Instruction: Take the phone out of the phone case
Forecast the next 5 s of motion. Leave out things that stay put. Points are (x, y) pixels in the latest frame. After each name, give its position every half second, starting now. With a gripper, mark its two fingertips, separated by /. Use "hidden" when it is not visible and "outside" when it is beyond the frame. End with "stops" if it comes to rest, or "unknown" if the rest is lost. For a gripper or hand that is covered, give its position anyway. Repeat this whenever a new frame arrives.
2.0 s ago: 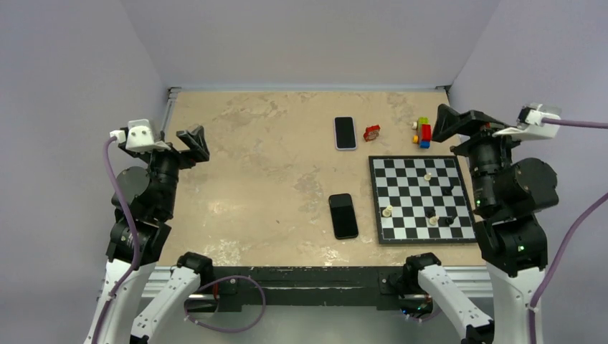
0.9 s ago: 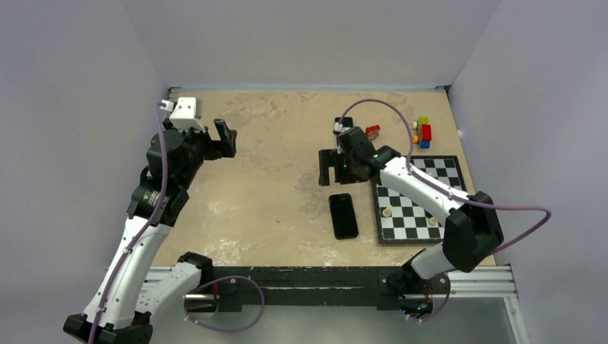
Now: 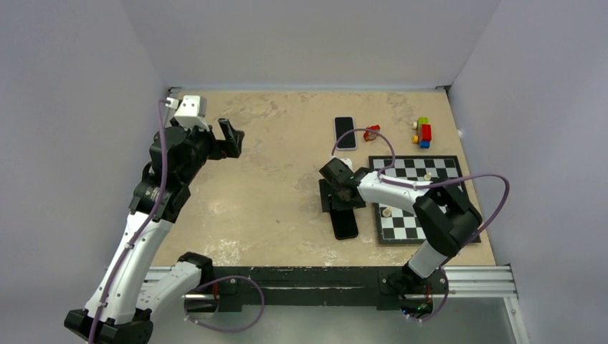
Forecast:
black smartphone: (343, 216) (341, 216) (333, 202) (332, 186) (324, 172) (313, 169) (305, 170) (303, 166) (304, 163) (306, 162) (312, 170)
black phone case: (343, 216) (341, 216) (333, 202) (332, 186) (324, 172) (313, 169) (305, 170) (303, 166) (304, 163) (306, 162) (312, 170)
robot's left gripper: (212, 130)/(242, 132) (224, 132)/(252, 134) (239, 136)/(263, 139) (263, 143)/(277, 145) (293, 159)/(304, 161) (304, 173)/(313, 175) (306, 175)/(310, 175) (304, 171)/(306, 172) (305, 172)/(307, 172) (307, 166)/(309, 167) (314, 175)/(315, 176)
robot's right gripper: (328, 209)/(353, 206) (329, 207)/(351, 205) (322, 192)/(344, 192) (326, 171)/(345, 176) (322, 157)/(337, 166) (313, 152)/(327, 161) (302, 157)/(317, 164) (313, 158)/(317, 159) (308, 155)/(320, 157) (319, 160)/(332, 153) (321, 154)/(325, 145)

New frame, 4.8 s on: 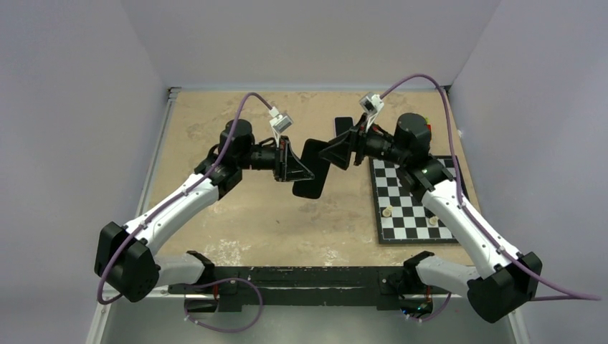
black smartphone: (312, 169) (313, 171) (311, 169) (311, 173) (311, 181) (311, 176) (309, 140) (303, 119) (302, 120) (298, 123) (295, 124)
black phone case: (312, 169) (313, 171) (311, 169) (311, 173) (311, 181) (311, 176) (309, 140) (303, 119) (302, 120) (298, 123) (295, 124)
robot's left gripper: (314, 174)/(314, 175) (316, 176)/(316, 178) (291, 165)/(300, 172) (288, 190)/(293, 194) (294, 203)/(294, 205) (299, 205)/(297, 207) (298, 167)/(298, 169) (284, 142)/(286, 144) (275, 154)/(284, 160) (288, 155)/(291, 160) (293, 155)/(292, 150)
robot's right gripper: (319, 153)/(329, 142) (318, 160)/(319, 155) (317, 153)/(318, 152) (318, 159)/(317, 158) (318, 167)/(318, 165) (312, 158)/(310, 158) (303, 118)/(301, 119) (302, 95)/(300, 97) (306, 97)/(305, 98) (303, 101)/(303, 103) (300, 102)/(300, 103)

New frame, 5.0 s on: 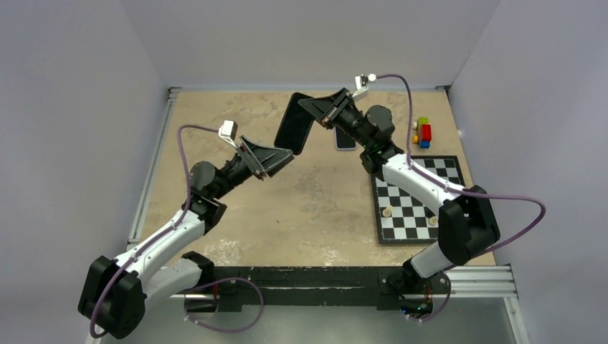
black smartphone: (295, 124) (295, 126) (295, 139) (297, 150) (296, 170) (294, 179) (297, 164) (303, 124) (301, 122) stops
black phone case: (295, 124) (295, 126) (295, 139) (297, 150) (296, 170) (294, 179) (297, 164) (303, 124) (301, 122) stops
robot's left gripper: (293, 156)/(291, 151) (253, 140)/(267, 141) (285, 145)/(290, 148) (296, 149)/(296, 150) (293, 170)/(293, 171) (292, 178)/(293, 179) (265, 157)/(278, 165) (267, 161)/(276, 161) (281, 149)/(283, 152) (284, 146)/(286, 148) (285, 146)/(287, 147)
robot's right gripper: (299, 102)/(300, 103) (291, 102)/(291, 102) (289, 116)/(289, 116) (291, 129)/(290, 128) (295, 148)/(295, 142) (297, 169)/(295, 162) (301, 156)/(301, 156) (313, 116)/(312, 117) (310, 114)/(309, 116) stops

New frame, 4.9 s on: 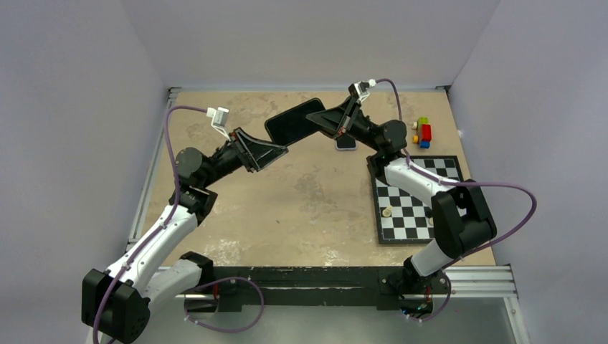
black smartphone: (296, 123) (295, 124) (297, 125) (300, 127) (308, 138) (313, 146) (316, 150) (318, 154) (318, 158) (318, 157) (318, 153)
black phone case: (296, 123) (295, 124) (297, 125) (300, 127) (308, 138) (313, 146) (316, 150) (318, 154) (318, 158) (318, 157) (318, 153)
robot's left gripper: (285, 146)/(287, 148) (287, 148)/(288, 149) (292, 156)/(293, 158) (291, 149)/(292, 149) (275, 164)/(285, 172) (284, 156)/(290, 167) (293, 165)/(292, 172) (295, 170)/(295, 173) (296, 176)/(295, 179) (296, 174)/(295, 177) (298, 168)/(297, 171)
robot's right gripper: (307, 116)/(306, 117) (306, 119)/(304, 120) (311, 127)/(310, 129) (308, 118)/(306, 120) (316, 130)/(315, 130) (322, 137)/(321, 137) (323, 140)/(322, 140) stops

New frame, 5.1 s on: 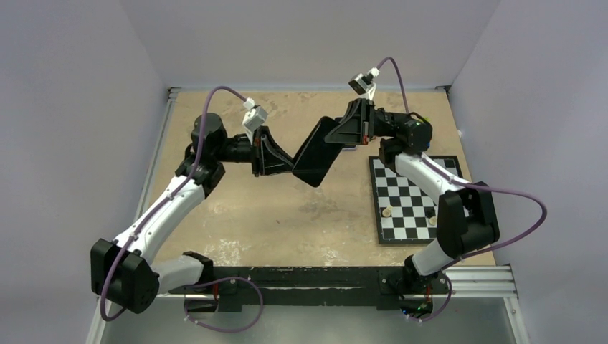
black smartphone: (318, 151) (308, 142) (310, 134) (312, 129) (311, 127) (310, 133) (308, 138) (306, 137) (293, 127) (283, 121) (281, 120)
black phone case: (318, 151) (308, 142) (310, 134) (312, 129) (311, 127) (310, 133) (308, 138) (306, 137) (293, 127) (283, 121) (281, 120)
robot's left gripper: (297, 163)/(297, 165) (275, 159)/(283, 168) (292, 161)/(294, 164) (294, 155)/(296, 155) (298, 140)/(299, 138) (301, 153)/(303, 155) (304, 155)/(305, 156) (302, 156)/(302, 157) (292, 144)/(292, 143) (287, 138)/(287, 137) (287, 138)/(287, 137)
robot's right gripper: (324, 140)/(322, 141) (316, 130)/(314, 130) (317, 123)/(316, 123) (319, 119)/(318, 119) (317, 118)/(316, 118) (315, 123)/(314, 122) (313, 127)/(312, 126) (310, 129)/(309, 127) (308, 139)/(306, 138) (302, 146)/(300, 146) (293, 149)/(292, 149)

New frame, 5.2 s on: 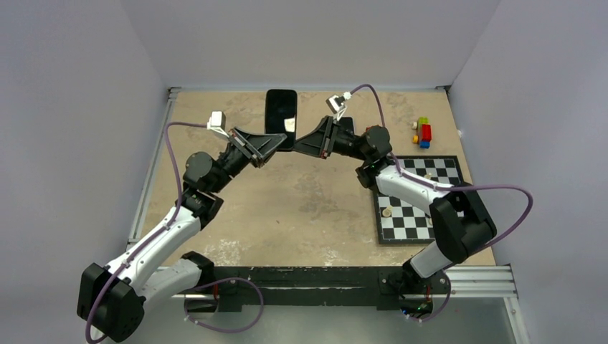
black smartphone: (280, 120) (274, 113) (280, 134) (278, 133) (279, 122) (277, 120) (276, 123) stops
black phone case: (280, 120) (274, 112) (309, 101) (338, 145) (338, 158) (337, 159) (336, 160) (336, 161) (325, 170) (295, 197) (266, 221)
robot's left gripper: (286, 136)/(286, 135) (282, 135)/(282, 134) (282, 153)/(282, 152) (284, 143)/(284, 142) (282, 122)/(283, 121) (281, 127)/(281, 126) (277, 137)/(280, 128) (275, 142)/(280, 121) (256, 159)/(266, 136) (253, 151)/(268, 132) (182, 132)/(208, 117)
robot's right gripper: (288, 145)/(287, 146) (280, 130)/(280, 131) (313, 103)/(314, 104) (338, 167)/(340, 167) (340, 176)/(341, 176) (340, 178)/(341, 178) (339, 181)/(340, 181) (339, 180)/(340, 181) (337, 182)/(338, 182) (309, 213)/(310, 213) (272, 241)/(272, 240)

